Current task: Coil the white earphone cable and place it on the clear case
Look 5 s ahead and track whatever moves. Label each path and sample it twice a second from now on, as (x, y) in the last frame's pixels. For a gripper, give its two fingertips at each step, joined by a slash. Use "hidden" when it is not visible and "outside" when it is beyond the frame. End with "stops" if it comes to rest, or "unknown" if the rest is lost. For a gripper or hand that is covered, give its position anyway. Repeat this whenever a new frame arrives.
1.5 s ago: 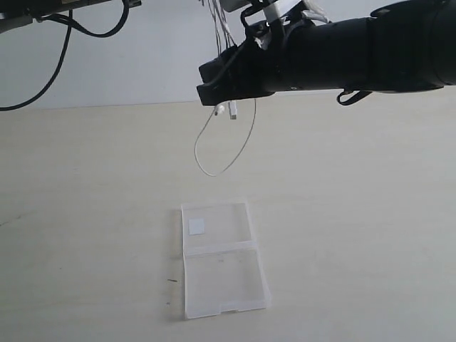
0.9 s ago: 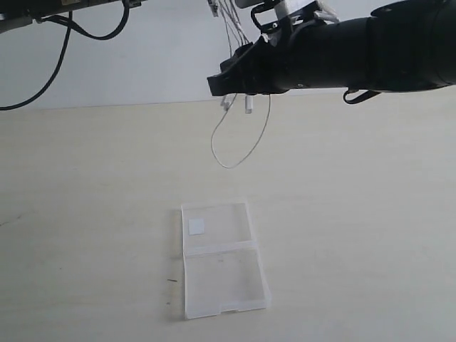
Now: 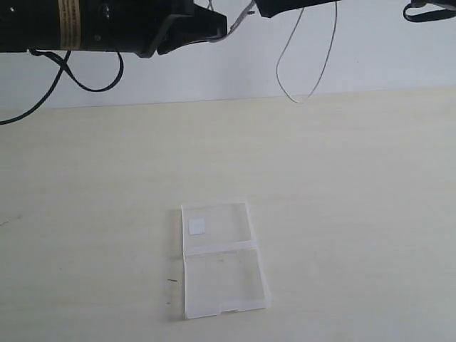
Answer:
white earphone cable: (285, 32) (283, 36) (280, 40) (279, 36) (280, 38) (282, 41) (287, 44) (285, 42) (259, 71) (228, 104) (198, 138)
robot's left gripper: (227, 31)/(228, 31) (239, 66)/(240, 65) (239, 71)/(260, 66) (243, 54)/(264, 49) (242, 34)/(263, 31) (233, 51)/(254, 50) (224, 44)/(247, 43) (166, 50)/(167, 50) (65, 101)/(65, 101) (45, 116)/(46, 116) (46, 116)/(47, 116)
robot's right gripper: outside outside outside outside outside outside outside outside outside (197, 19)/(215, 7) (188, 81)/(208, 71)

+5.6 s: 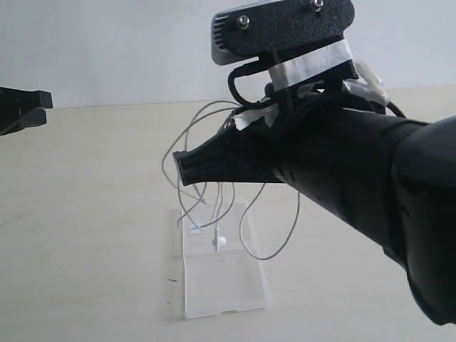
white earphone cable: (227, 182) (279, 161) (251, 161) (237, 162) (223, 163) (203, 186) (196, 225) (204, 255) (214, 261) (226, 268) (227, 260)
robot's right gripper: (228, 126)/(248, 120) (291, 103)/(312, 95) (248, 109)/(269, 103) (128, 174)/(146, 170) (219, 107)/(237, 103) (199, 139)/(217, 133) (202, 188)/(219, 182) (206, 215)/(222, 208) (218, 240)/(235, 233) (226, 239)/(242, 232) (226, 237)/(241, 230)

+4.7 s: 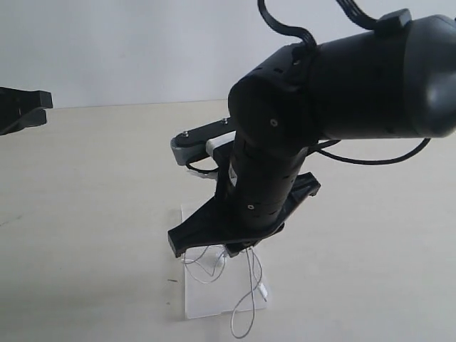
white earphone cable: (228, 276) (227, 249) (214, 254) (219, 262) (223, 270) (222, 272) (220, 270) (223, 267) (221, 262) stops
robot's right gripper: (229, 251)/(244, 244) (229, 220)/(244, 214) (215, 225)/(229, 219) (228, 252)/(242, 245) (213, 258)/(227, 252) (219, 269)/(232, 262) (210, 276)/(243, 257) (198, 267)/(242, 245) (190, 266)/(236, 245) (176, 241)/(222, 221) (192, 207)/(236, 185)

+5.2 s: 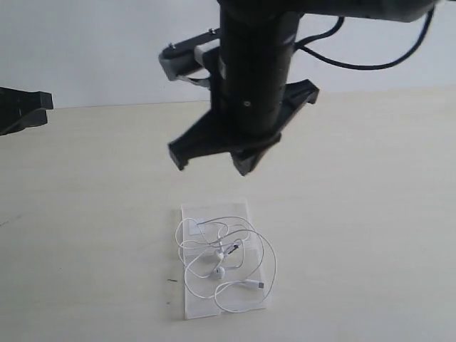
robot's left gripper: (47, 116)/(48, 116) (47, 116)/(48, 116) (47, 116)/(48, 116) (47, 116)/(48, 116) (47, 116)/(48, 116) (47, 116)/(48, 116) (47, 116)/(48, 116) (47, 116)/(48, 116) (47, 116)/(48, 116) (47, 116)/(48, 116) (39, 98)/(39, 98)
robot's right gripper: (239, 169)/(242, 167) (323, 181)/(323, 180) (265, 130)/(266, 129) outside outside outside outside outside outside stops

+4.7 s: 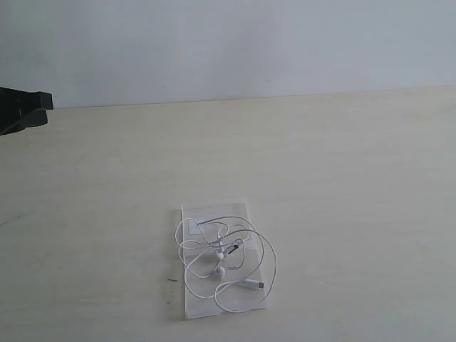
robot's left gripper: (47, 116)/(48, 116) outside outside outside outside outside outside outside outside stops

